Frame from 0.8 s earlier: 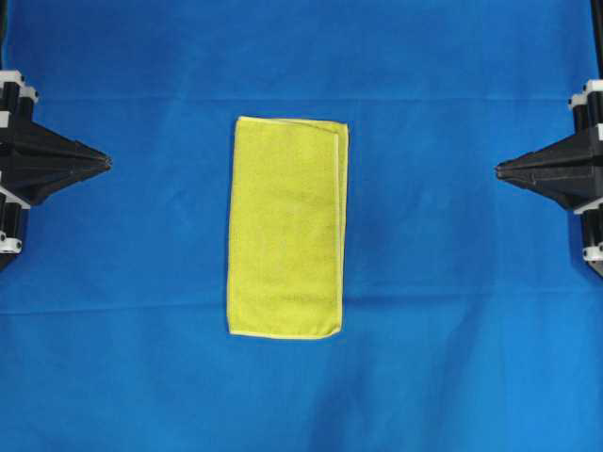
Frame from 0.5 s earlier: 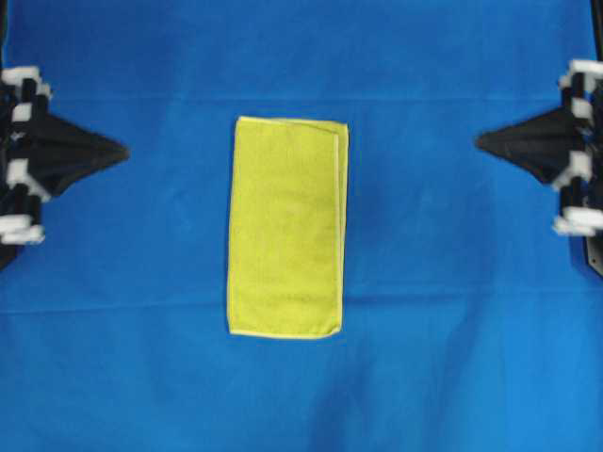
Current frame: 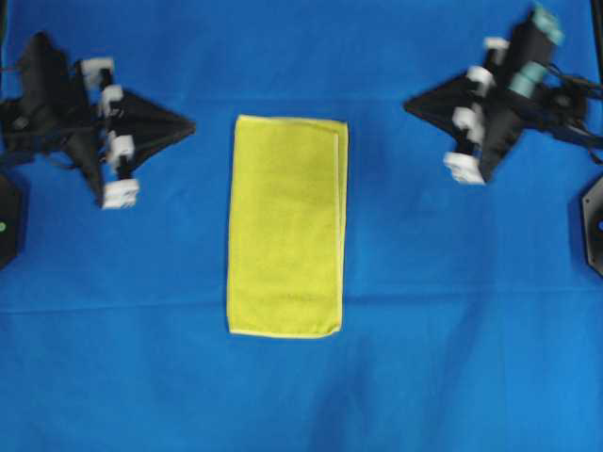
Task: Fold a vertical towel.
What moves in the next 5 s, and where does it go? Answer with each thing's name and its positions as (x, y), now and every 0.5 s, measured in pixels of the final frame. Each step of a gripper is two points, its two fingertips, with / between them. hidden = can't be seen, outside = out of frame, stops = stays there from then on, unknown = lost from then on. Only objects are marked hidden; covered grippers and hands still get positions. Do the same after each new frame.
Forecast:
yellow towel: (286, 227) (286, 227) (286, 227) (285, 221) (287, 217) (290, 210) (293, 201) (296, 193) (295, 220) (294, 227) (294, 228)
robot's left gripper: (192, 120)/(195, 134) (227, 99)/(246, 149) (236, 102)/(255, 146) (247, 123)/(251, 133) (247, 125)/(250, 134) (250, 83)/(254, 91) (252, 82)/(257, 90) (256, 121)/(258, 131) (250, 213)/(250, 224) (252, 245)/(252, 256) (252, 244)/(249, 271)
robot's right gripper: (403, 116)/(409, 99) (339, 139)/(357, 92) (333, 148)/(350, 102) (335, 141)/(340, 125) (336, 138)/(341, 122) (343, 101)/(350, 85) (340, 88)/(347, 72) (349, 122)/(354, 103) (355, 220)/(355, 200) (342, 255)/(341, 235) (342, 283)/(341, 234)

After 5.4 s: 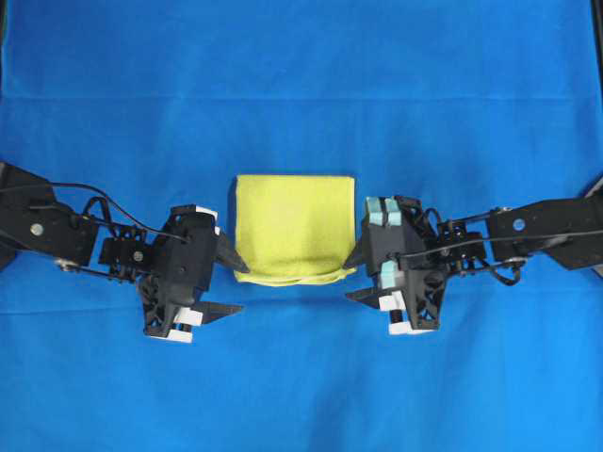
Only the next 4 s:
robot's left gripper: (250, 266)/(240, 312) (226, 249)/(213, 303) (140, 187)/(126, 250) (70, 174)/(57, 233) stops
robot's right gripper: (350, 309)/(344, 257) (369, 299)/(359, 235) (445, 264)/(432, 191) (526, 238)/(515, 170) (524, 229)/(517, 167) stops

